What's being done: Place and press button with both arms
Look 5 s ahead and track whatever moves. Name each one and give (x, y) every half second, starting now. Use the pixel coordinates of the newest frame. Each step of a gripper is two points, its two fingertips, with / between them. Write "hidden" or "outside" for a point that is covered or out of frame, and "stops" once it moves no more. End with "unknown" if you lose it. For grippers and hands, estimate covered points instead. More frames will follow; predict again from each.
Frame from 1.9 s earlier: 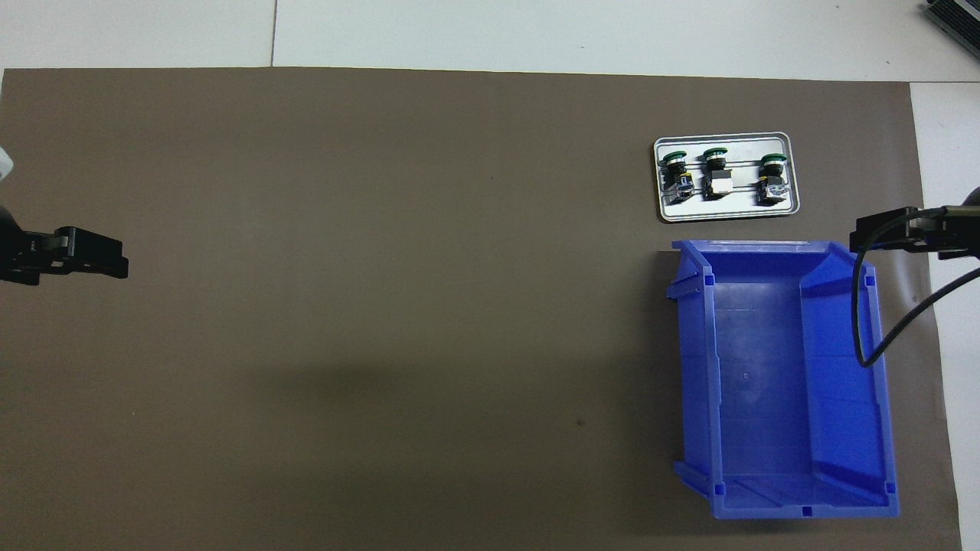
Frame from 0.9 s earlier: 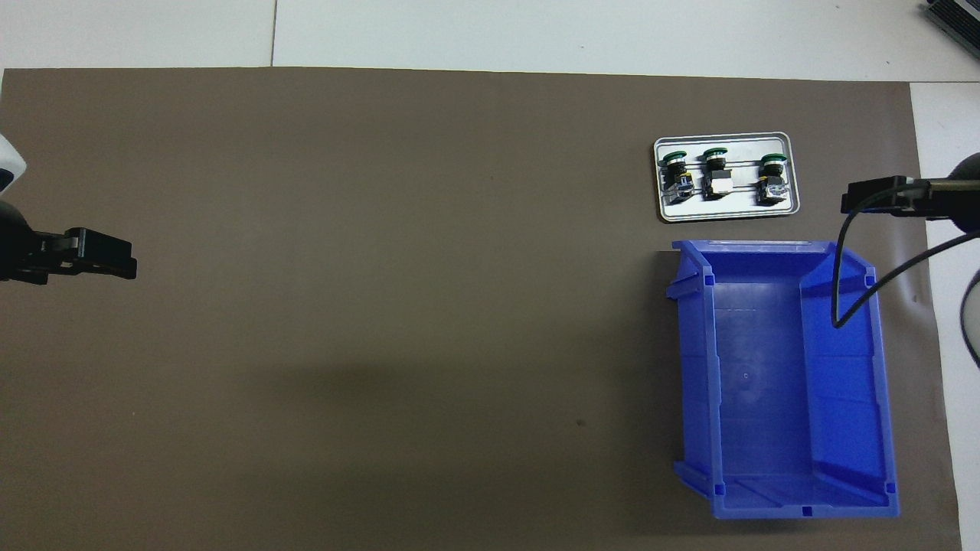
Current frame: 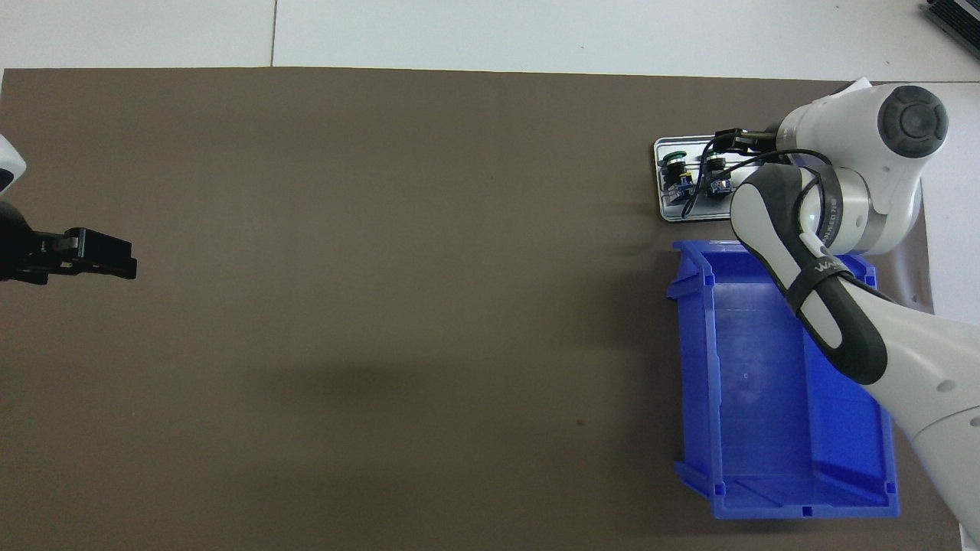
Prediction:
green-capped push button: (717, 173) (717, 172) (719, 158) (721, 144) (705, 137) (651, 144) (611, 148) (611, 148) hidden hidden (439, 280)
robot's right gripper: (776, 152)/(722, 145) (754, 162)/(707, 159) (741, 172)/(703, 169) (731, 160)/(709, 156) (704, 135)/(687, 117) (638, 153)/(627, 129) (638, 153)/(627, 129) (615, 160)/(607, 135) (571, 184)/(562, 159) (449, 266)/(450, 242) (440, 294)/(440, 271)

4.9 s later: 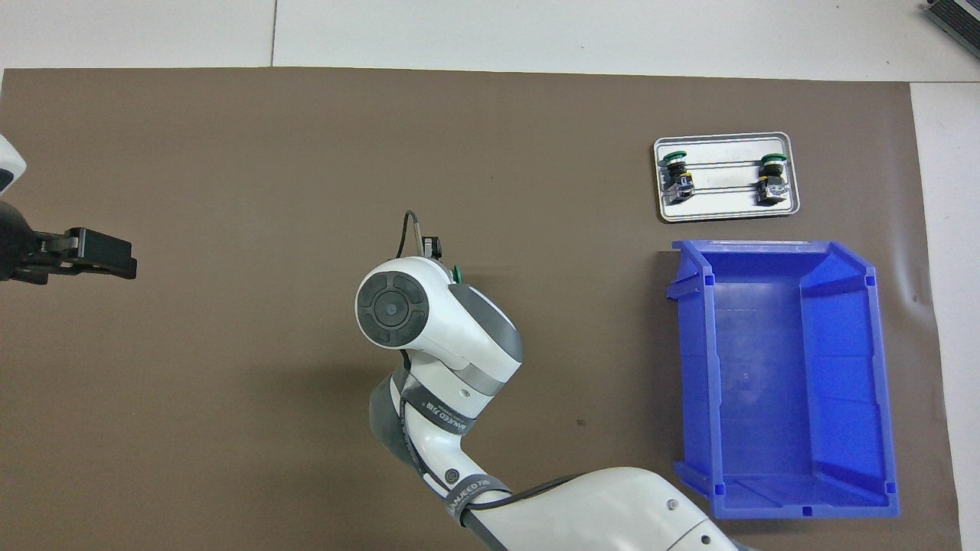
robot's left gripper: (124, 267)/(40, 273) (124, 267)/(40, 273) (124, 267)/(40, 273) (125, 267)/(40, 273) (172, 243)/(87, 242) (275, 239)/(195, 224) (429, 236)/(366, 209) (458, 253)/(415, 209) (471, 297)/(446, 245) (478, 322)/(463, 268) (478, 321)/(466, 269)
robot's right gripper: (437, 292)/(437, 268) (449, 312)/(448, 264) (545, 246)/(530, 184) (702, 194)/(662, 140) (865, 179)/(797, 148) (966, 228)/(881, 208) (945, 238)/(862, 222) (945, 246)/(863, 230) stops

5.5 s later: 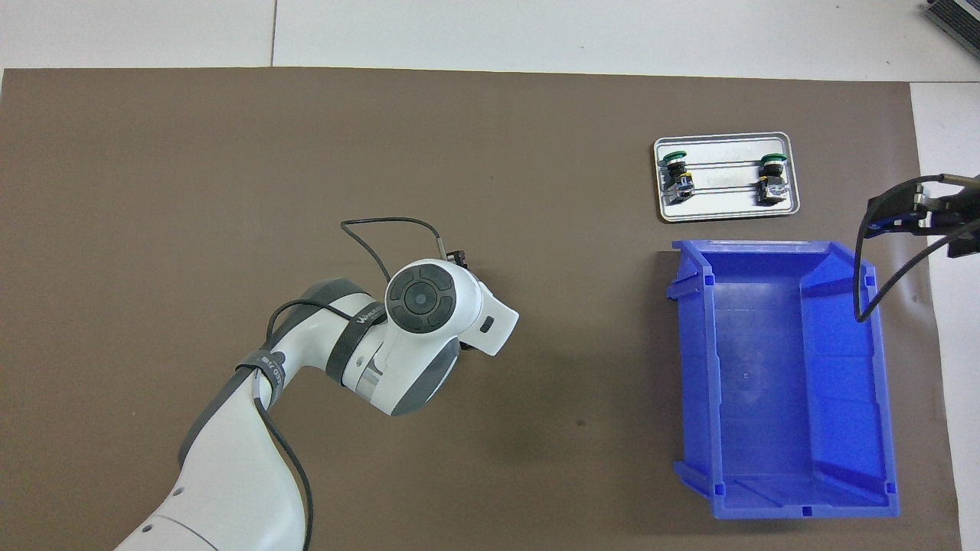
robot's left gripper: (476, 322)/(464, 271) (475, 326)/(463, 275) (475, 321)/(465, 277) (469, 302)/(467, 288) (470, 291)/(468, 283) (470, 291)/(468, 282) (472, 287)/(471, 280) (474, 279)/(472, 271) (474, 272)/(471, 264) stops

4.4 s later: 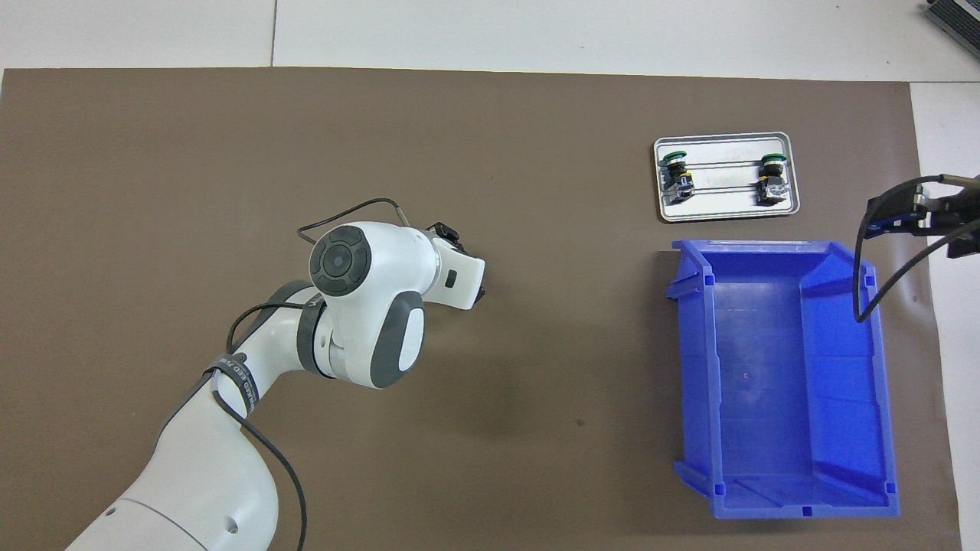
green-capped push button: hidden hidden (455, 274) (453, 281) (451, 287) (449, 292) hidden (449, 294) stops
robot's left gripper: (473, 266)/(470, 258) (469, 265)/(466, 257) (475, 272)/(471, 265) (474, 278)/(471, 270) (473, 287)/(466, 269) (476, 292)/(463, 263) (478, 291)/(462, 256) (487, 262)/(465, 228) (484, 229)/(454, 200) (468, 186)/(434, 172) (442, 177)/(409, 173)
robot's right gripper: (950, 247)/(869, 229) (950, 247)/(868, 229) (950, 247)/(868, 230) (950, 247)/(868, 230) (950, 247)/(868, 230) (950, 247)/(868, 230) (950, 247)/(868, 230) (950, 247)/(868, 230) (950, 247)/(868, 230) (941, 243)/(860, 226) (926, 244)/(848, 233)

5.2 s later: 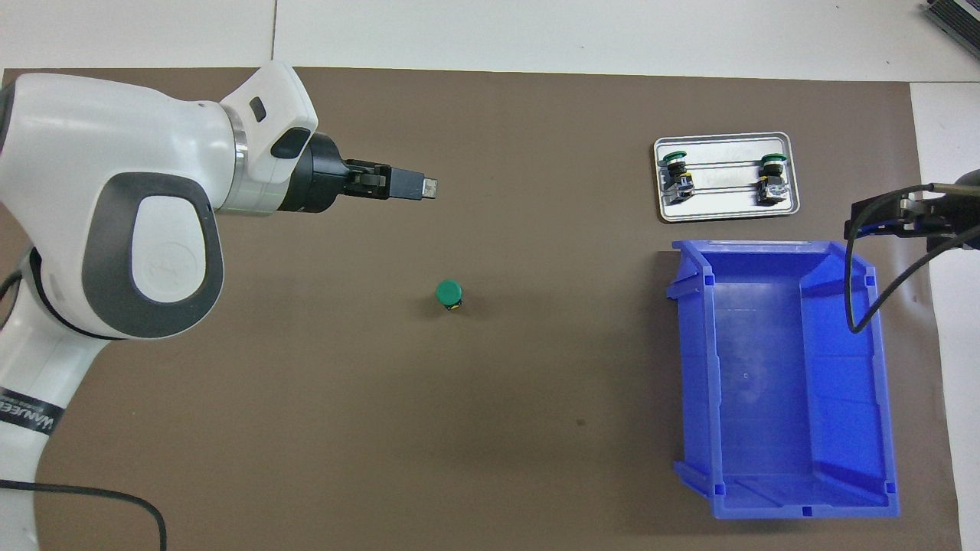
robot's left gripper: (429, 184)/(393, 181) (435, 227)/(385, 221) (453, 262)/(387, 254) (446, 267)/(393, 264) (439, 276)/(429, 276) (453, 284)/(449, 284) (455, 288)/(454, 288) (454, 285)/(454, 285) (451, 285)/(450, 285) (451, 284)/(451, 284) (434, 246)/(429, 247)

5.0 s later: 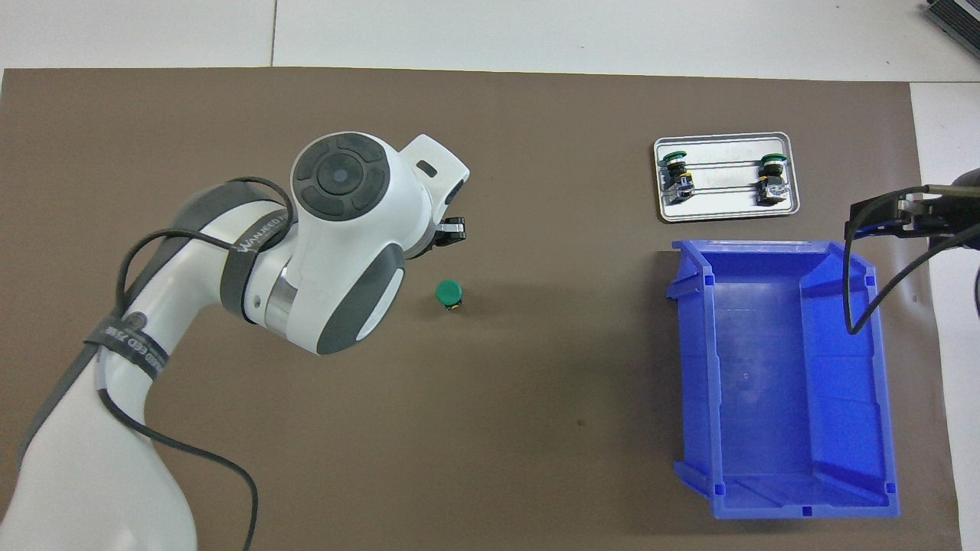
green-capped push button: (449, 294) (449, 294) (449, 294) hidden hidden hidden hidden hidden hidden hidden (789, 280)
robot's left gripper: (431, 244)/(426, 244) (309, 210)/(292, 210) (192, 232)/(129, 227) (170, 250)/(87, 244) (169, 249)/(89, 246) (168, 256)/(88, 253) (169, 258)/(90, 254) (160, 257)/(80, 255) stops
robot's right gripper: (931, 241)/(851, 231) (857, 227)/(779, 217) (613, 236)/(545, 231) (517, 252)/(455, 257) (484, 264)/(428, 277) (483, 271)/(430, 286) (469, 278)/(440, 286) (461, 280)/(443, 285) (515, 237)/(494, 240) (730, 195)/(704, 195) (799, 248)/(777, 248)

